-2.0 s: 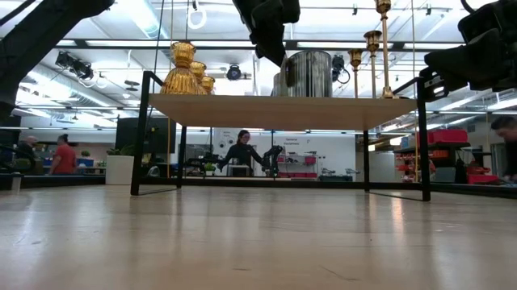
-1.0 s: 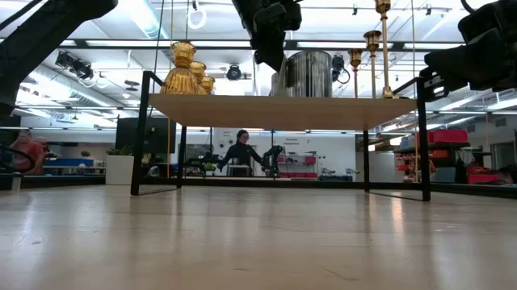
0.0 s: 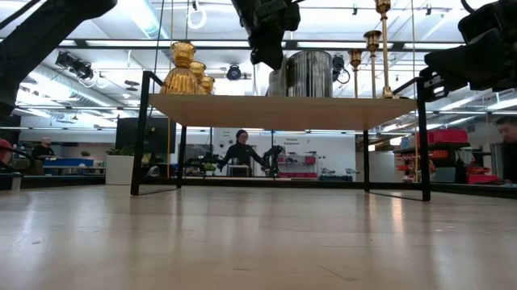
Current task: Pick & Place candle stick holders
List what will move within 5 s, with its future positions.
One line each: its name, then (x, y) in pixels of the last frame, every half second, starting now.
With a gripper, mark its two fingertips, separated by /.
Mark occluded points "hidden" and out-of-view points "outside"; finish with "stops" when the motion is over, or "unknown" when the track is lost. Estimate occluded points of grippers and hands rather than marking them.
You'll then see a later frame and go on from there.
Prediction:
robot's left gripper: (282, 75)/(283, 74) (275, 54)/(275, 53) (249, 41)/(249, 40) (233, 3)/(232, 2) (156, 2)/(155, 0) (106, 4)/outside outside outside outside outside outside

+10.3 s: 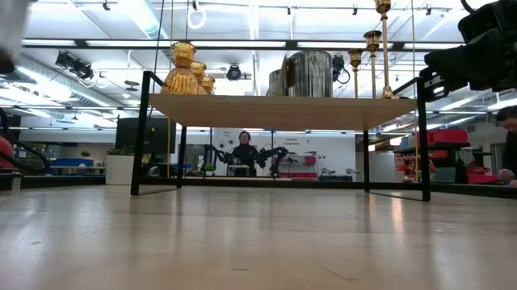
silver metal cylindrical candle holder: (2, 24) (110, 10) (204, 7) (244, 35) (249, 64) (252, 71) (255, 72) (258, 74) stops
robot's left gripper: outside outside outside (248, 25)/(244, 1) (250, 62)/(250, 50) (252, 68)/(253, 56) (259, 66)/(261, 54) (260, 69)/(262, 61) (261, 68)/(264, 55) (260, 71)/(266, 56) (258, 74)/(264, 58)

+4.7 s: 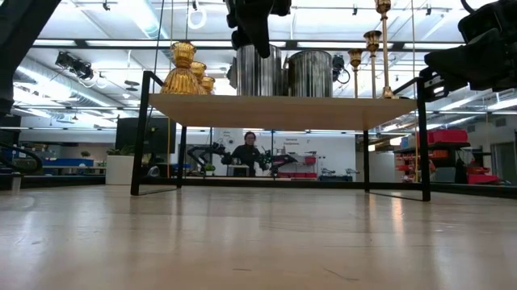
robot's left gripper: (259, 72)/(265, 56) (257, 69)/(263, 51) (250, 37)/(253, 15) (235, 44)/(233, 29) (229, 57)/(229, 52) (230, 55)/(230, 54) (241, 49)/(241, 49) (251, 50)/(251, 50) (263, 48)/(263, 48) (246, 54)/(246, 54) (241, 63)/(241, 63)

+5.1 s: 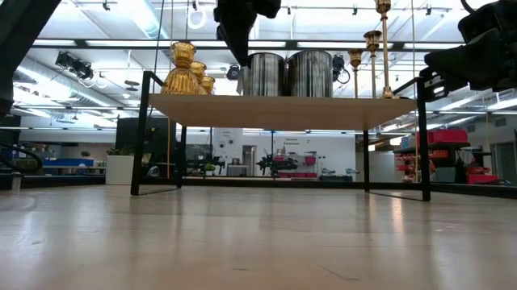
robot's left gripper: (242, 65)/(242, 65) (244, 64)/(244, 64) (229, 51)/(229, 50) outside outside outside outside (127, 1)/outside (119, 23)/(117, 22) (112, 37)/(111, 36) (111, 52)/(110, 51)

